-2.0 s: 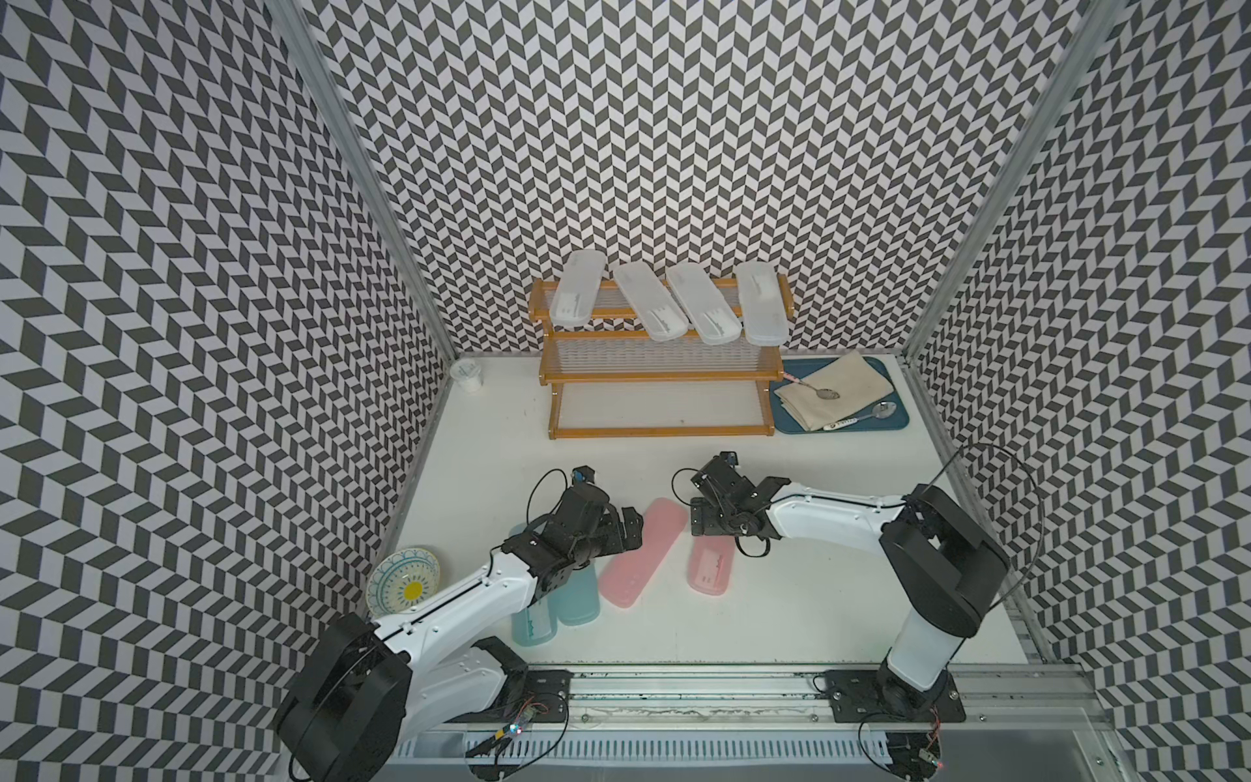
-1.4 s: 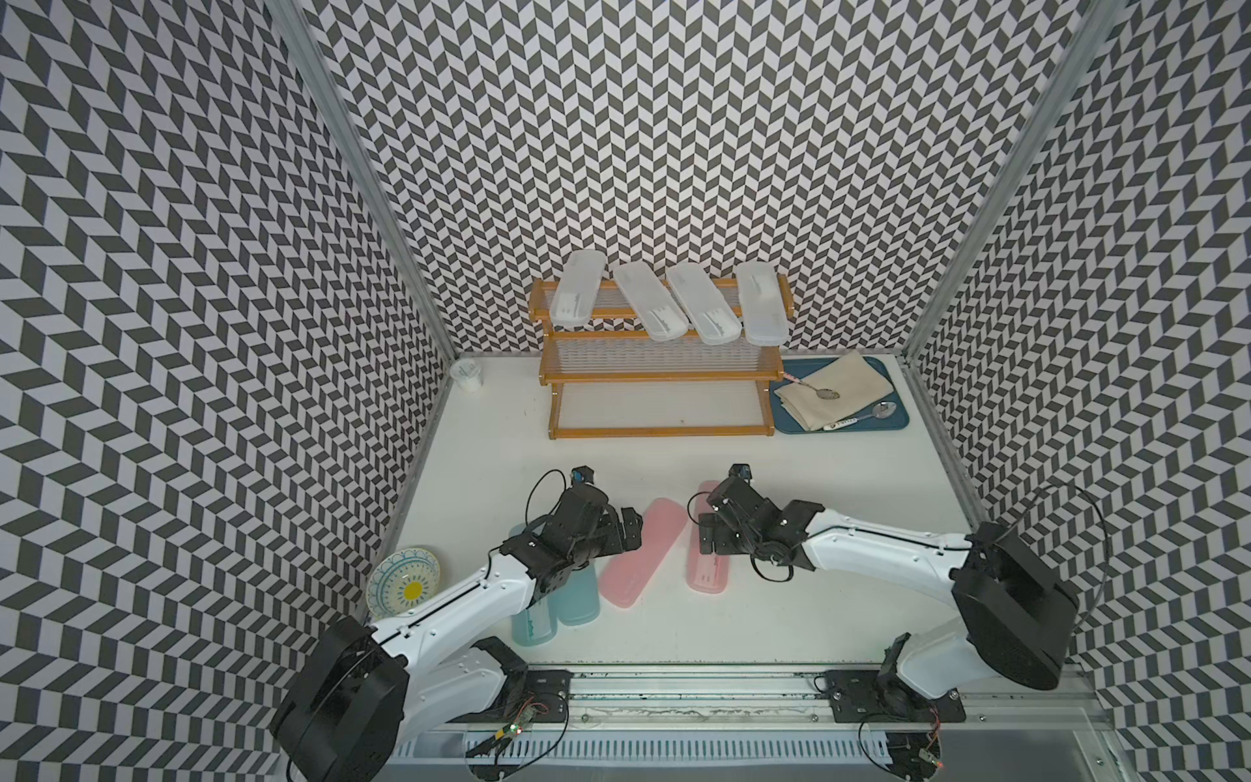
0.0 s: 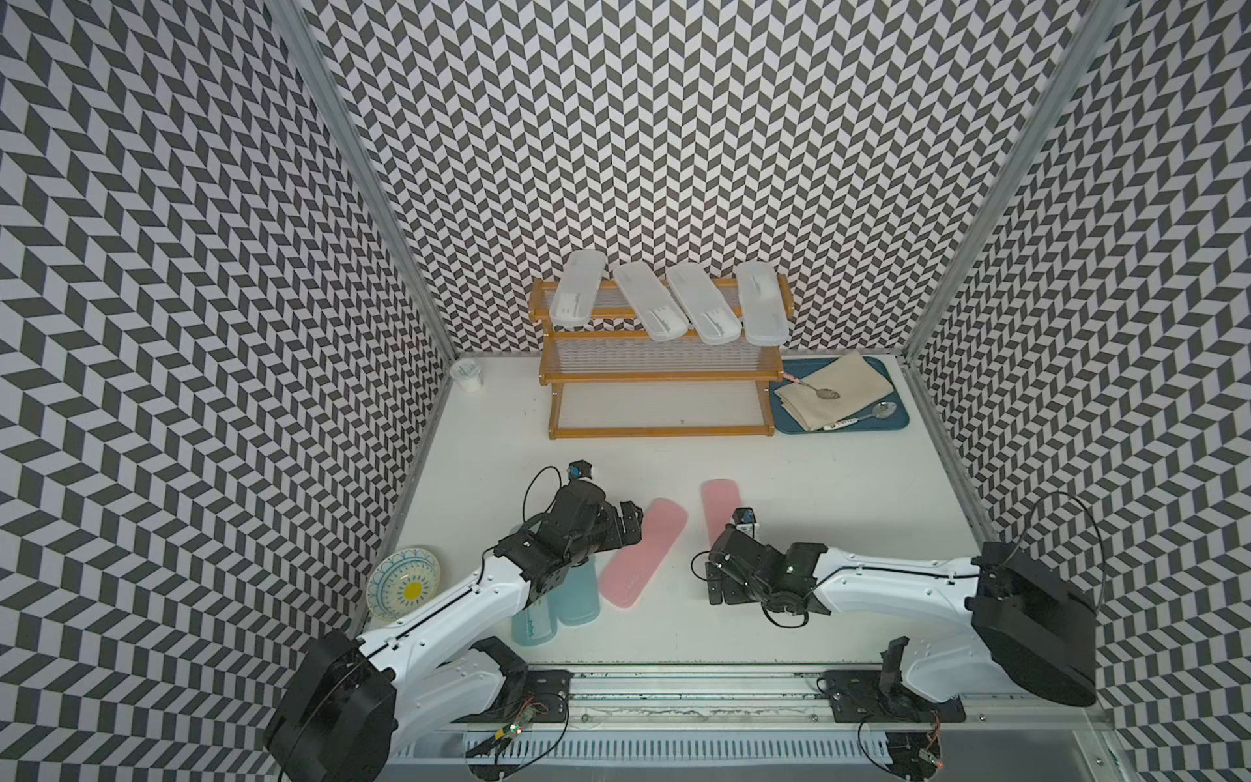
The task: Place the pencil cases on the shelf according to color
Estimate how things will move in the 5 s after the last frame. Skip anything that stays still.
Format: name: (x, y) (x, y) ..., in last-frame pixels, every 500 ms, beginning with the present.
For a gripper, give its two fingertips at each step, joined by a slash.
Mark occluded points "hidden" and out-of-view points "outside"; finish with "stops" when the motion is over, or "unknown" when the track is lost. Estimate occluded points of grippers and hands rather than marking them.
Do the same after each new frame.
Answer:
pink pencil case with label: (721, 536) (727, 515) (732, 494) (728, 450) (715, 384) (715, 365) stops
robot's left gripper: (596, 521)/(641, 513) (596, 521)/(641, 512) (602, 488)/(647, 477) (599, 471)/(643, 459) (600, 458)/(643, 446) (606, 457)/(650, 449) (609, 455)/(652, 449) (615, 454)/(657, 449) (617, 456)/(659, 451) (610, 471)/(653, 465) (612, 535)/(657, 529)
robot's right gripper: (710, 580)/(759, 575) (717, 582)/(757, 579) (736, 571)/(774, 570) (722, 490)/(762, 489) (706, 429)/(743, 428) (708, 404)/(743, 404) (706, 395)/(741, 396) (699, 388)/(742, 391) (700, 394)/(746, 398) (715, 433)/(759, 438) (733, 508)/(774, 511)

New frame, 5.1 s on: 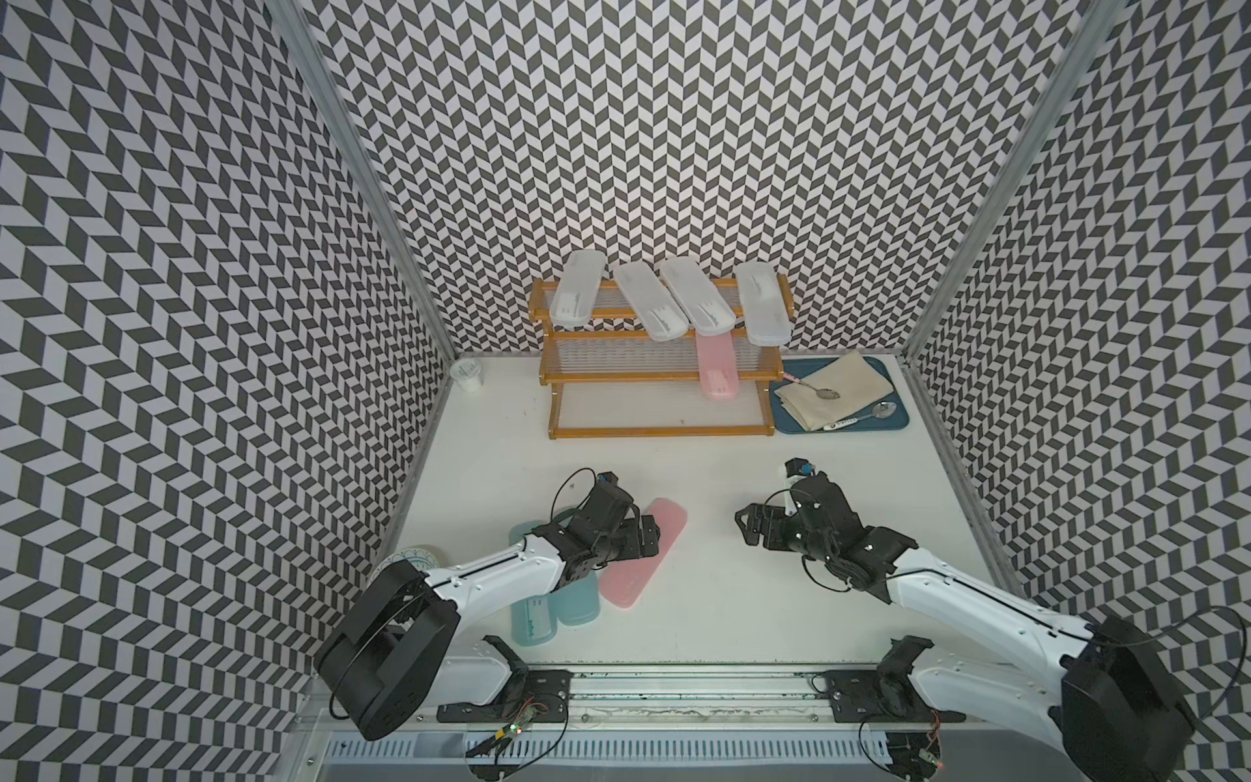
plain pink pencil case: (643, 551) (676, 559) (676, 559) (677, 559) (688, 558) (704, 553) (702, 552) (700, 551) (701, 552) (695, 528) (670, 458)
robot's left gripper: (613, 538)/(658, 533) (652, 547)/(698, 545) (634, 558)/(681, 558) (640, 574)/(686, 578) (668, 588)/(715, 596) (685, 549)/(733, 552) (611, 527)/(657, 520) (594, 536)/(639, 526) (595, 533)/(639, 523) (580, 520)/(624, 505) (565, 489)/(609, 471)
robot's right gripper: (736, 516)/(776, 520) (739, 522)/(779, 525) (723, 547)/(749, 548) (688, 533)/(712, 535) (666, 499)/(689, 498) (736, 526)/(774, 527) (713, 594)/(757, 582) (704, 606)/(748, 586) (703, 609)/(744, 591) (712, 599)/(748, 586) (668, 513)/(707, 506)

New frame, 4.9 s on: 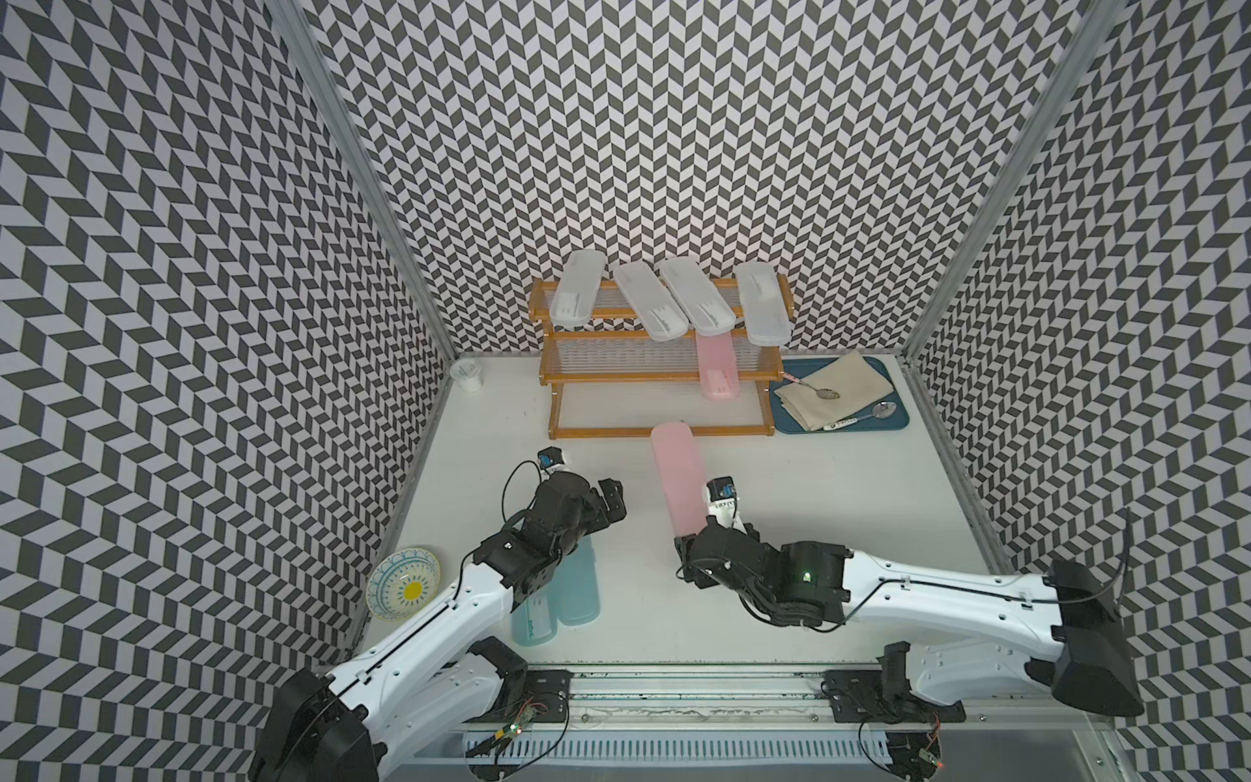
plain pink pencil case: (682, 481) (637, 395) (633, 362) (622, 357) stops
plain teal pencil case: (575, 565) (575, 565) (575, 565) (575, 565) (575, 565) (575, 565) (593, 556) (626, 540) (649, 530) (659, 526) (658, 526)
robot's left gripper: (574, 502)/(618, 485) (544, 480)/(590, 460) (542, 488)/(585, 468) (551, 495)/(592, 474) (557, 520)/(596, 497) (564, 553)/(609, 533) (552, 571)/(599, 549) (626, 554)/(675, 549) (635, 547)/(686, 543) (541, 549)/(587, 523) (523, 557)/(563, 524)
robot's right gripper: (680, 540)/(718, 532) (626, 445)/(664, 442) (620, 401)/(655, 402) (610, 389)/(651, 391) (607, 408)/(654, 410) (633, 442)/(681, 439) (680, 525)/(724, 516) (708, 532)/(752, 522) (723, 526)/(768, 514) (655, 526)/(693, 497) (633, 532)/(667, 500)

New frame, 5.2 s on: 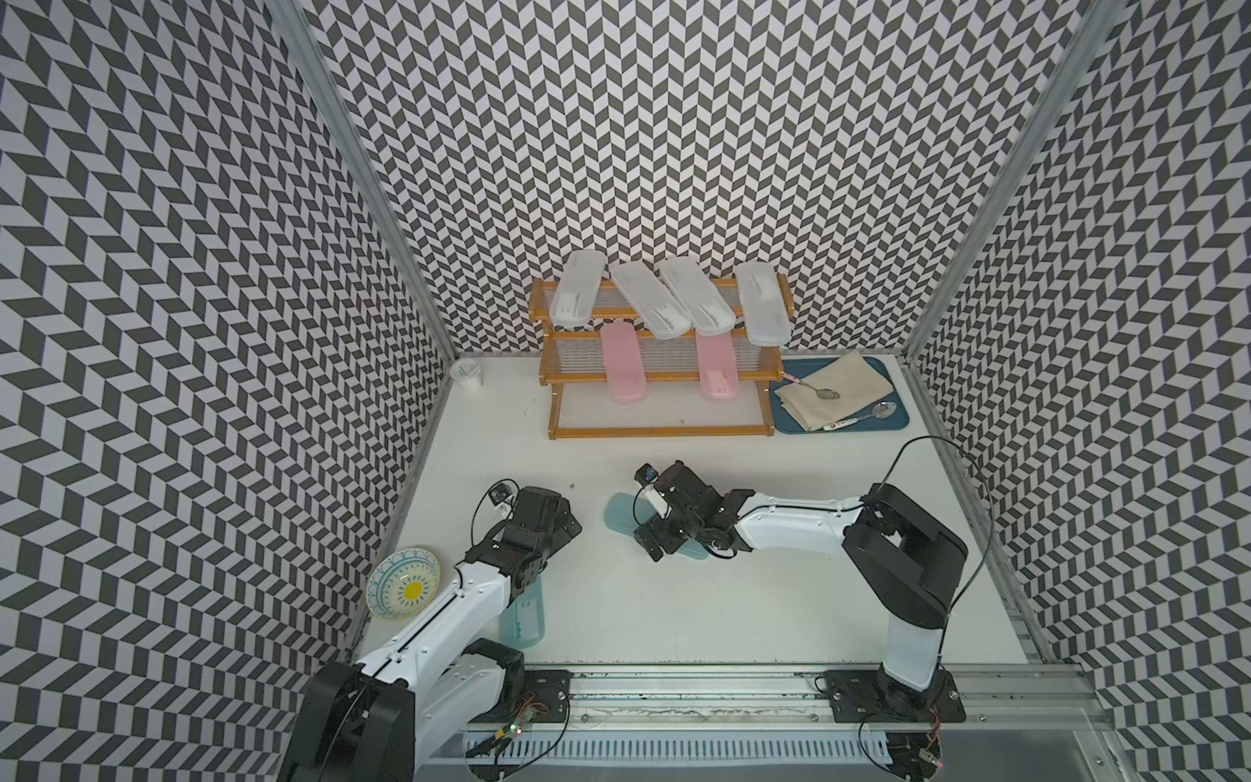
plain teal pencil case: (657, 526) (669, 524) (682, 524) stops
teal pencil case with label: (520, 585) (520, 585) (520, 585) (520, 585) (520, 585) (521, 585) (528, 586) (565, 594) (565, 594) (567, 594) (579, 590)
robot's left gripper: (527, 550)/(568, 519) (555, 559)/(599, 533) (520, 549)/(559, 514) (504, 556)/(540, 517) (518, 539)/(554, 505) (504, 559)/(535, 517) (504, 568)/(531, 524) (548, 568)/(584, 533) (558, 549)/(607, 533) (549, 574)/(599, 557) (552, 580)/(602, 564)
robot's right gripper: (636, 539)/(669, 508) (664, 542)/(703, 517) (690, 552)/(732, 535) (684, 554)/(725, 537) (684, 550)/(727, 536) (689, 545)/(730, 531) (684, 549)/(725, 535) (691, 544)/(733, 532) (692, 546)/(733, 532) (686, 549)/(726, 532) (684, 542)/(725, 525)

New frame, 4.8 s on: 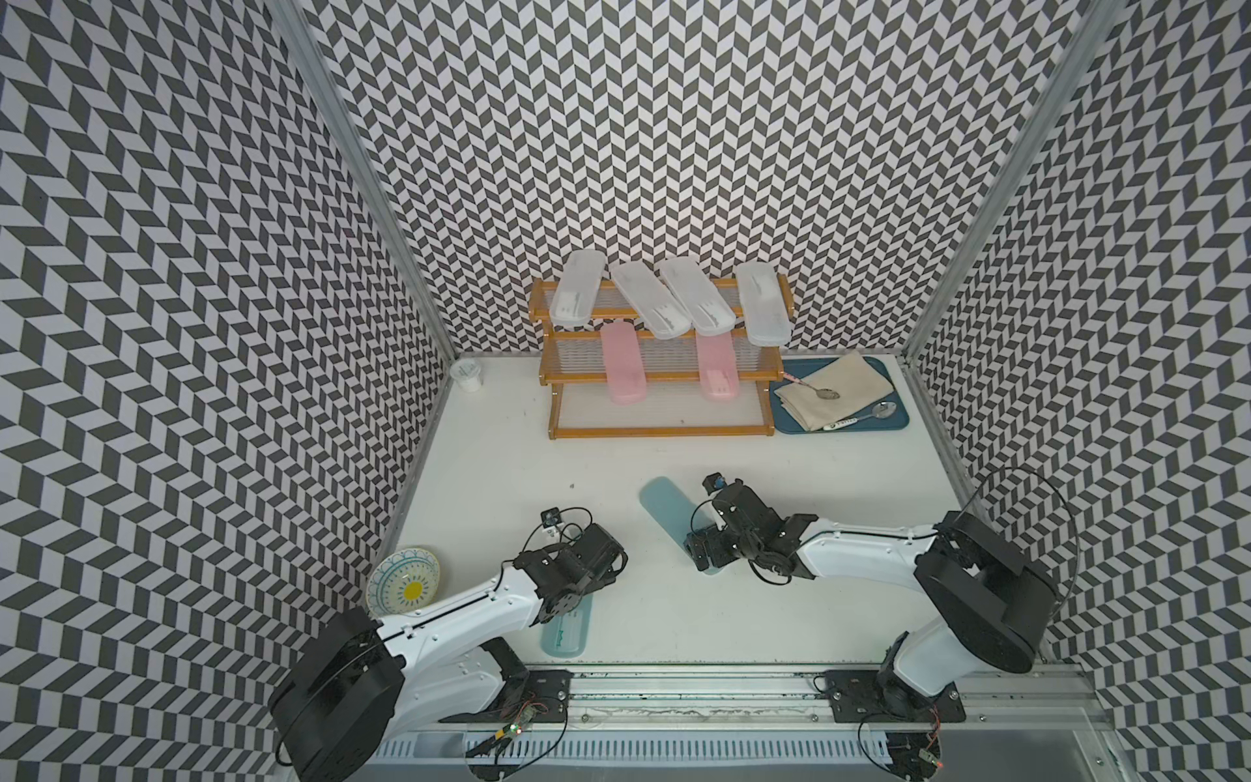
plain teal pencil case: (682, 524) (681, 513) (694, 510) (701, 511) (701, 514) (708, 522) (708, 522) (720, 524) (739, 505) (729, 472) (705, 440)
teal pencil case with label: (571, 594) (592, 583) (606, 576) stops
robot's left gripper: (550, 581)/(599, 563) (567, 566)/(616, 553) (596, 538)/(644, 526) (569, 548)/(617, 532) (567, 543)/(615, 527) (565, 542)/(613, 524) (564, 543)/(611, 526) (562, 542)/(609, 525) (563, 540)/(610, 523) (563, 539)/(610, 521) (570, 530)/(617, 514)
robot's right gripper: (686, 545)/(727, 528) (683, 533)/(724, 518) (711, 538)/(753, 525) (707, 546)/(749, 527) (701, 560)/(744, 542) (707, 563)/(753, 548) (704, 571)/(750, 558) (718, 564)/(752, 559) (737, 550)/(772, 548) (729, 517)/(765, 515) (698, 471)/(731, 470)

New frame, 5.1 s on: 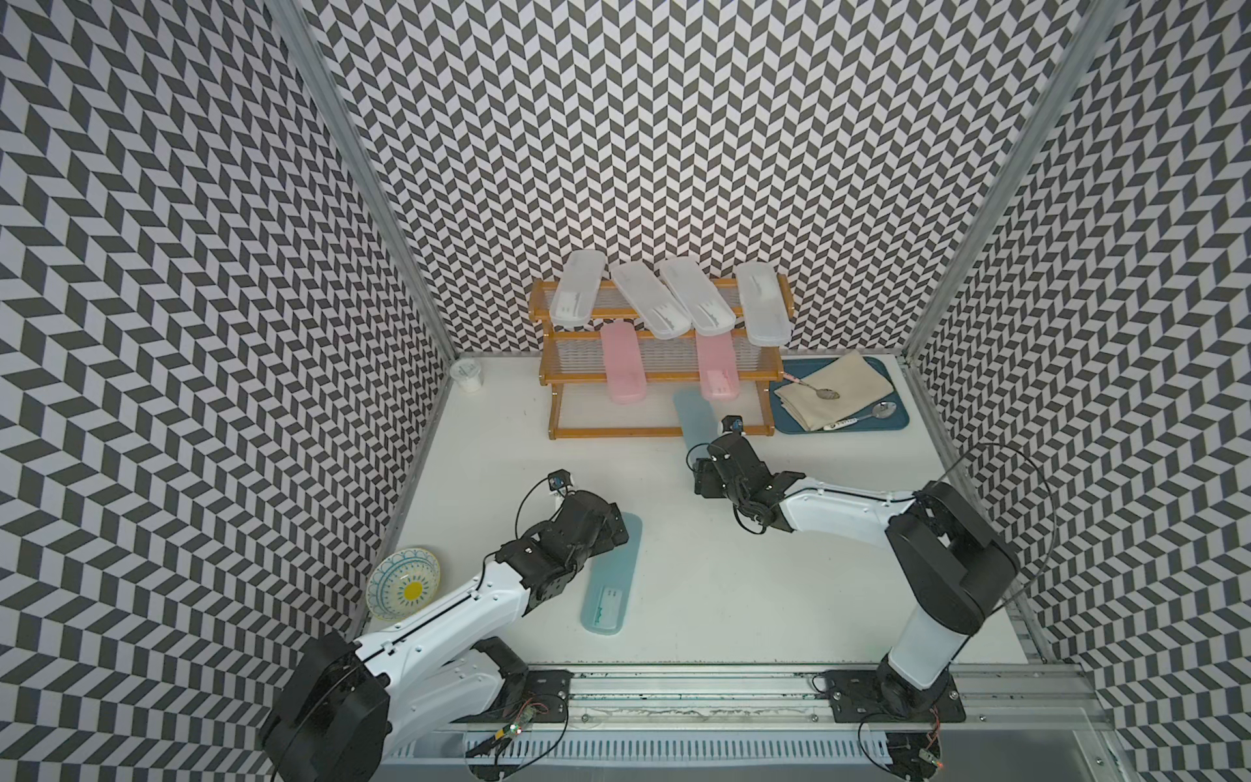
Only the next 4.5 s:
plain teal pencil case: (700, 434) (706, 415) stops
teal pencil case with label: (612, 573) (612, 573) (612, 573) (613, 573) (626, 570) (676, 551) stops
robot's left gripper: (572, 529)/(618, 513) (577, 532)/(623, 519) (577, 547)/(623, 535) (582, 566)/(629, 556) (602, 587)/(651, 580) (638, 541)/(686, 531) (560, 533)/(606, 513) (551, 529)/(596, 508) (537, 516)/(580, 491) (529, 500)/(572, 474)
robot's right gripper: (697, 466)/(729, 466) (701, 443)/(732, 446) (691, 434)/(732, 440) (709, 457)/(751, 466) (724, 511)/(766, 516) (717, 545)/(757, 540) (676, 599)/(718, 582) (659, 614)/(705, 593) (651, 599)/(697, 584) (668, 595)/(705, 586)

